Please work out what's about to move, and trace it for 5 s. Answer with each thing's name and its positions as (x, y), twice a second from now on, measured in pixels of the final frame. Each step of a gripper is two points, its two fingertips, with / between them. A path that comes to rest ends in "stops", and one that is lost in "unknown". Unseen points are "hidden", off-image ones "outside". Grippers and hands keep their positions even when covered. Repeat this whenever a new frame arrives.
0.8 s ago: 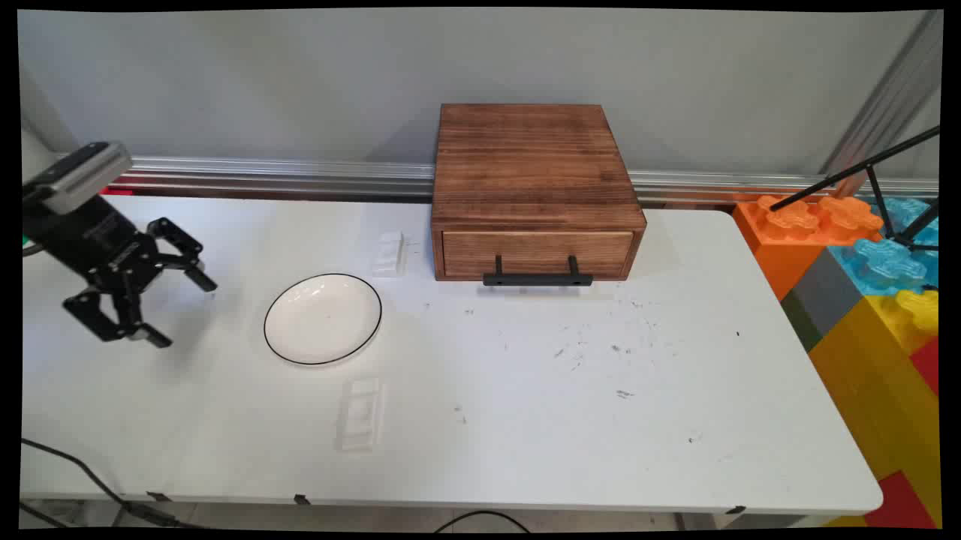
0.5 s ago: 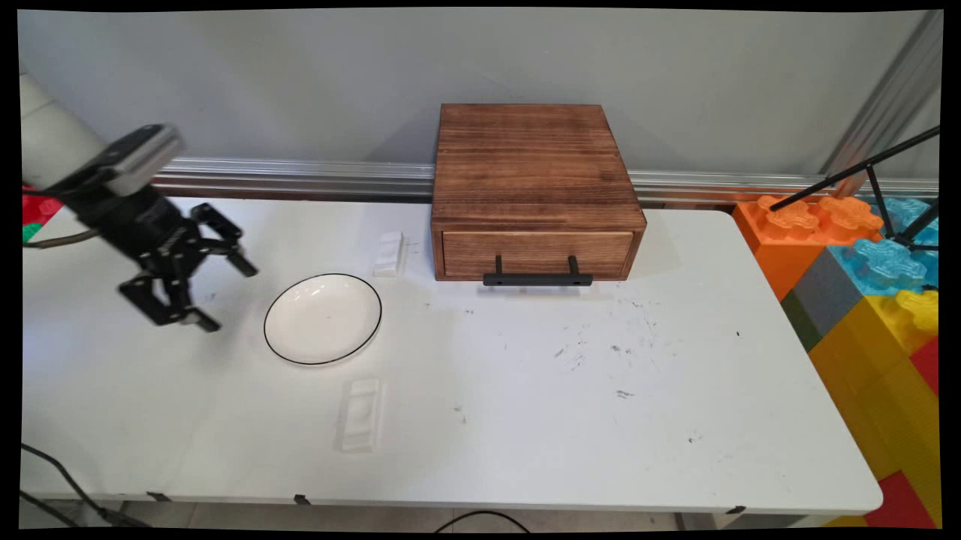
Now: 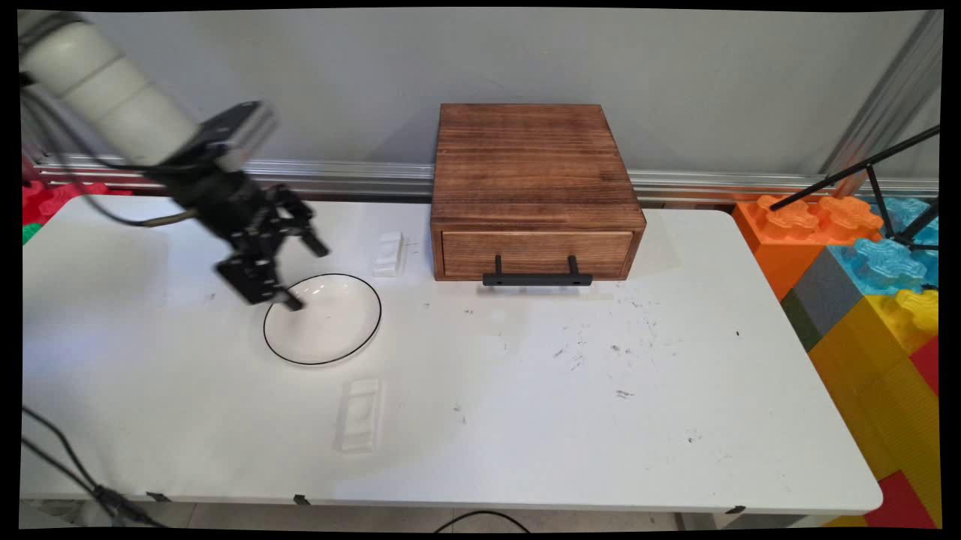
wooden drawer with black handle: (532, 212) (532, 212) (532, 212) (532, 212) (532, 212) (532, 212) (532, 212) (533, 217) (536, 231) (541, 252) (545, 274)
black robot gripper: (299, 307)/(326, 252) (395, 286)/(408, 234) (455, 277)/(459, 224) (487, 283)/(485, 230) (515, 292)/(509, 240) (532, 306)/(524, 256) (542, 317)/(532, 268) (549, 333)/(537, 281) (554, 360)/(541, 303) (554, 397)/(541, 335) (556, 433)/(542, 365)

